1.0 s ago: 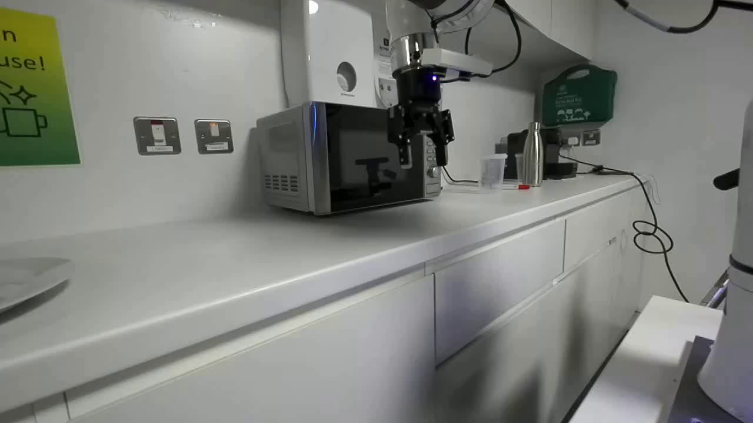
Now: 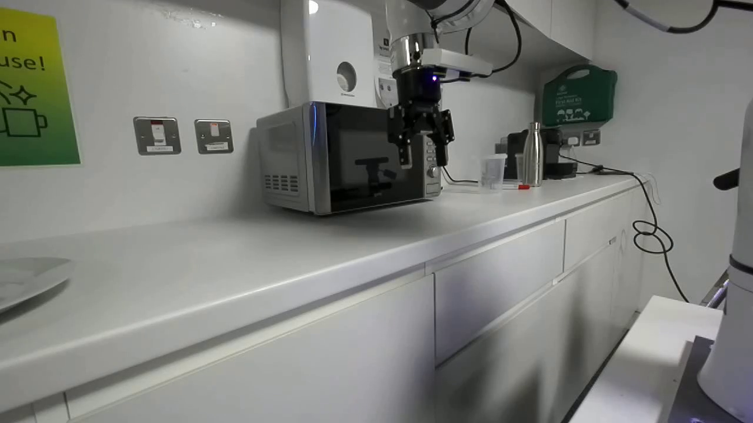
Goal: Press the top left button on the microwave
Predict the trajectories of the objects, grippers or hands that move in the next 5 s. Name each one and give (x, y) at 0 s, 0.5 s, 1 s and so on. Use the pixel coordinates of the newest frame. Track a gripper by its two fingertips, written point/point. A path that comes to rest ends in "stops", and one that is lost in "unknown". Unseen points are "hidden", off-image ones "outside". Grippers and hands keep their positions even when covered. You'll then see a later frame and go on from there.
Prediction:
gripper: (441, 166)/(409, 169) (442, 165)/(412, 170) (450, 148)/(433, 166) (457, 131)/(448, 152) (450, 138)/(447, 144) (449, 139)/(449, 139) (436, 141)/(436, 141) (427, 144)/(427, 145) (432, 144)/(432, 144) (431, 142)/(431, 142) (426, 146)/(426, 147)

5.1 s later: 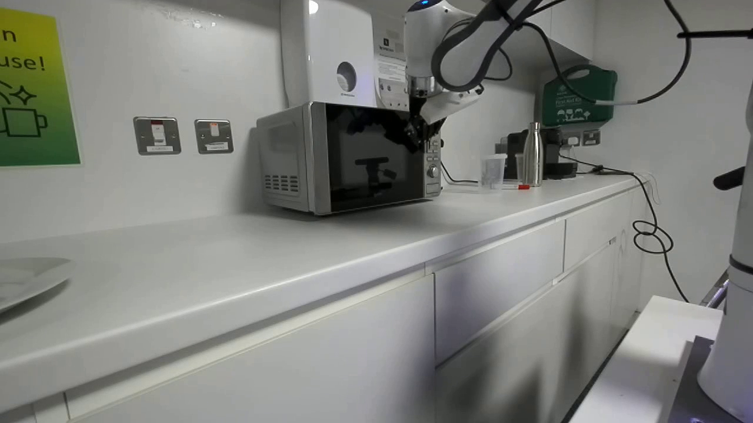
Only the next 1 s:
gripper: (424, 150)/(424, 150) (420, 170)/(420, 170) (446, 159)/(442, 159)

